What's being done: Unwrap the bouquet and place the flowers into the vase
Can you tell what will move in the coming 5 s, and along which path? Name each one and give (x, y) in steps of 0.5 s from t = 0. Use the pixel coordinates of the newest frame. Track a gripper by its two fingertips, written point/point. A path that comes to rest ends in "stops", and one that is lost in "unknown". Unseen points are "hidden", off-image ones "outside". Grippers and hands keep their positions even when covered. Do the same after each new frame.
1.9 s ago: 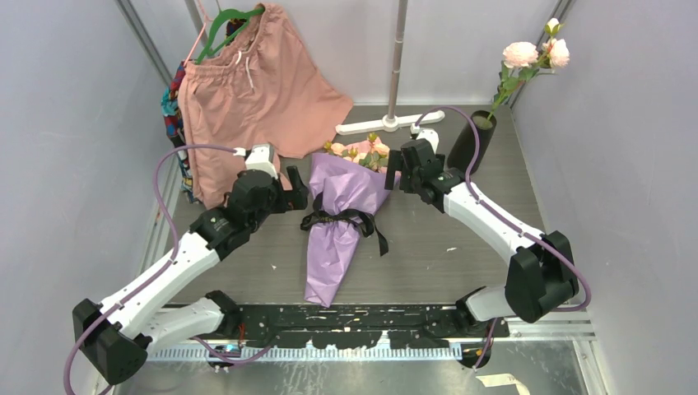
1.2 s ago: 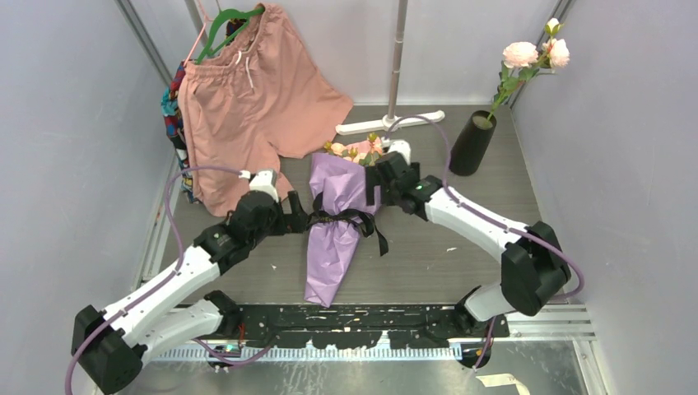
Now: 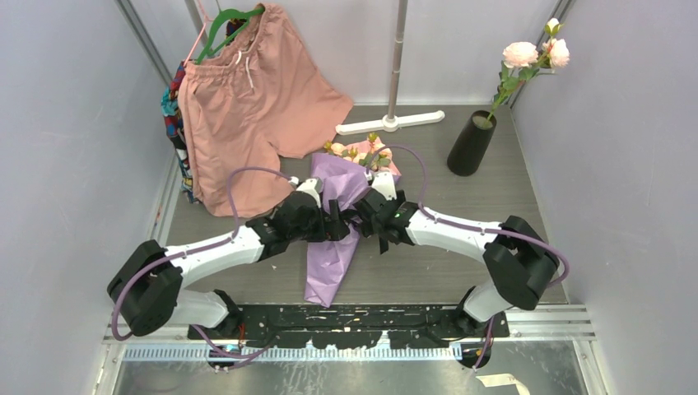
black ribbon: (346, 220) (347, 219) (348, 219) (348, 218) (348, 218) (350, 218) (352, 217) (352, 217) (352, 217) (352, 216) (358, 213)
robot's left gripper: (323, 230)/(348, 229) (324, 232)/(345, 231) (326, 234)/(347, 232) (329, 236)/(349, 233) (326, 235)/(346, 232) (324, 236)/(344, 233) (324, 237)/(344, 234) (322, 235)/(343, 232) (319, 235)/(339, 231) stops
robot's right gripper: (376, 222)/(399, 217) (387, 221)/(388, 221) (390, 218)/(390, 218) (384, 211)/(412, 207) (382, 223)/(406, 218) (393, 218)/(393, 218) (403, 201)/(403, 201) (384, 222)/(413, 212) (382, 225)/(407, 214) (385, 218)/(386, 217) (393, 205)/(393, 205)

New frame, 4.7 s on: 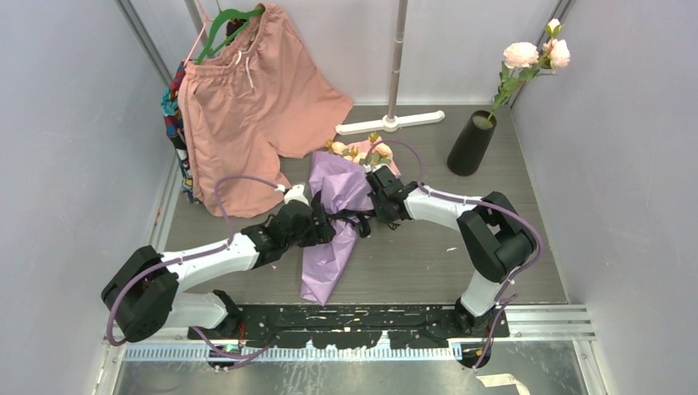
black ribbon: (351, 216) (363, 210) (370, 209) (367, 217) (365, 224) (364, 226) (364, 226) (357, 225) (339, 221) (331, 217) (326, 211)
robot's left gripper: (313, 234)/(334, 231) (314, 237)/(334, 234) (315, 236)/(336, 234) (313, 206)/(336, 204) (300, 234)/(315, 225) (320, 217)/(330, 206) (331, 208)/(334, 205) (327, 200)/(328, 199) (250, 187)/(251, 187) (254, 209)/(279, 191) (279, 265)/(302, 252)
robot's right gripper: (385, 218)/(385, 218) (419, 179)/(419, 179) (478, 180)/(478, 180) (426, 183)/(458, 190) (378, 185)/(406, 186) (362, 189)/(387, 188) (360, 189)/(385, 188) (361, 191)/(385, 190) (359, 195)/(384, 194) (352, 205)/(376, 201) (353, 196)/(376, 195)

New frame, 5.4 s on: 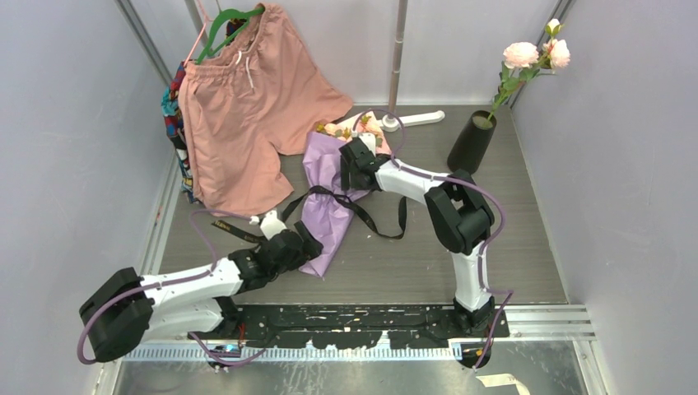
purple-wrapped flower bouquet: (339, 187) (339, 184) (340, 184) (342, 183) (346, 183) (349, 182) (349, 182) (349, 182) (350, 182) (358, 183) (358, 188)
robot's left gripper: (298, 256)/(321, 244) (282, 239)/(305, 228) (307, 233)/(328, 224) (322, 232)/(342, 223) stops
robot's right gripper: (349, 185)/(373, 183) (327, 190)/(351, 184) (332, 193)/(350, 188) (341, 190)/(341, 190) (343, 185)/(343, 185) (342, 182)/(349, 180) (345, 184)/(350, 183) (347, 187)/(352, 186) (351, 186)/(351, 186) (355, 177)/(355, 177) (358, 189)/(358, 189)

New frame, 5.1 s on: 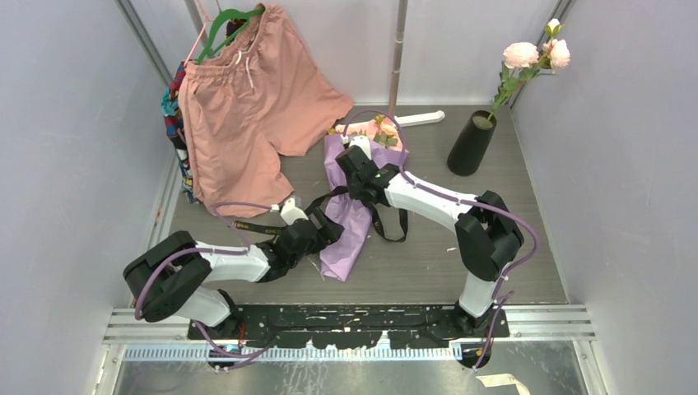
black ribbon: (330, 206) (330, 206) (330, 207) (334, 207) (334, 205) (335, 205) (335, 206) (336, 204) (338, 201) (346, 196) (359, 180)
robot's left gripper: (323, 236)/(341, 226) (335, 205)/(354, 201) (342, 235)/(361, 235) (375, 242)/(385, 243) (372, 241)/(382, 242) (370, 240)/(380, 241) (367, 242)/(378, 242) (367, 242)/(378, 242) (367, 241)/(378, 241) (368, 241)/(379, 241) (374, 219)/(389, 226)
robot's right gripper: (358, 189)/(358, 189) (357, 191)/(357, 191) (356, 192)/(356, 192) (356, 192)/(356, 192) (358, 189)/(358, 189) (360, 182)/(363, 182) (358, 191)/(367, 189) (363, 187)/(363, 187) (370, 179)/(370, 179) (376, 166)/(376, 166) (387, 132)/(387, 132)

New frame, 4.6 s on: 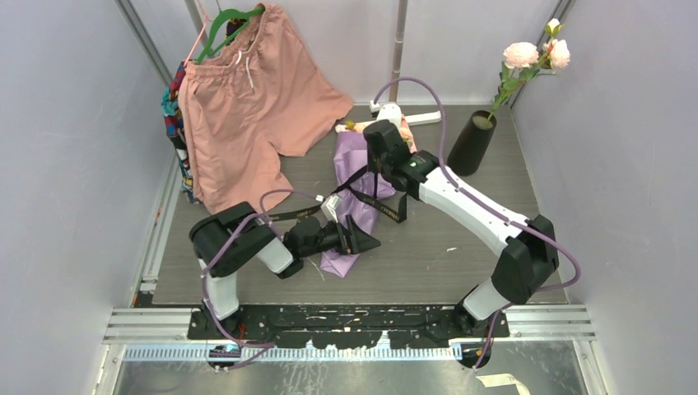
black ribbon: (348, 194) (364, 175) (379, 155) (410, 145) (425, 174) (415, 206) (407, 211) (406, 211) (418, 211) (434, 211) (441, 212)
robot's left gripper: (368, 241)/(380, 242) (370, 217)/(387, 224) (364, 227)/(383, 234) (361, 230)/(380, 236) (362, 229)/(381, 236) (360, 228)/(379, 236) (355, 232)/(374, 239) (351, 231)/(370, 239) stops
robot's right gripper: (377, 155)/(377, 155) (390, 123)/(390, 123) (409, 83)/(409, 83) (462, 48)/(462, 48) (484, 67)/(484, 67) (428, 175)/(428, 175) (400, 203)/(424, 203) (392, 211)/(418, 211) (409, 206)/(411, 207) (432, 211)/(432, 211) (433, 196)/(442, 200)

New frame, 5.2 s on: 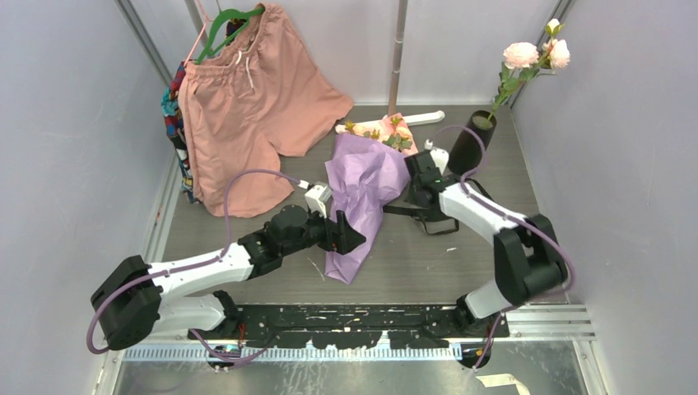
black ribbon: (441, 212) (448, 213) (456, 214) (463, 215) (464, 215) (464, 215) (464, 215) (464, 215) (467, 215) (476, 220) (479, 224)
robot's left gripper: (346, 230)/(365, 237) (341, 230)/(360, 237) (338, 229)/(357, 237) (331, 228)/(351, 235) (319, 227)/(341, 229) (318, 224)/(340, 226) (319, 225)/(341, 227) (320, 224)/(341, 227) (320, 224)/(341, 227) (318, 222)/(339, 225) (322, 228)/(343, 230)
robot's right gripper: (412, 198)/(419, 200) (407, 206)/(412, 207) (431, 203)/(435, 205) (450, 204)/(455, 208) (407, 176)/(415, 180) (400, 199)/(400, 199) (397, 195)/(413, 201) (422, 206)/(422, 206) (427, 207)/(427, 207) (451, 215)/(451, 215) (460, 204)/(460, 204)

